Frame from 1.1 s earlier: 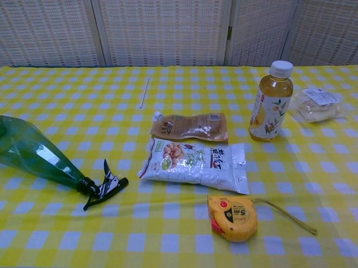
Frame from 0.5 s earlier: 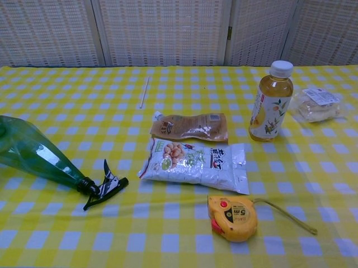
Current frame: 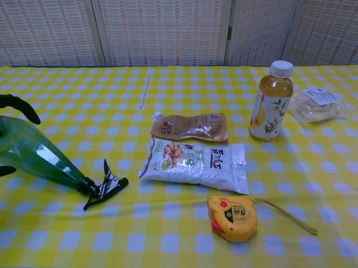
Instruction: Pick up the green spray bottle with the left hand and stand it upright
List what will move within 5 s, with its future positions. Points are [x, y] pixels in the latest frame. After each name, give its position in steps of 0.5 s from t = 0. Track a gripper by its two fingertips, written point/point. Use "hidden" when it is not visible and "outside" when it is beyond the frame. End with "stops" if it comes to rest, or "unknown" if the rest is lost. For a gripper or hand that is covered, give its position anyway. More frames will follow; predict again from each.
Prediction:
green spray bottle: [46, 159] [46, 159] [46, 159] [41, 159] [37, 132] [30, 81] [21, 95] [25, 100] [26, 100] [24, 102] [24, 103]
left gripper: [39, 123]/[16, 170] [65, 147]/[42, 181] [86, 162]/[66, 189] [74, 169]/[62, 188] [66, 129]/[59, 150] outside outside outside outside outside outside

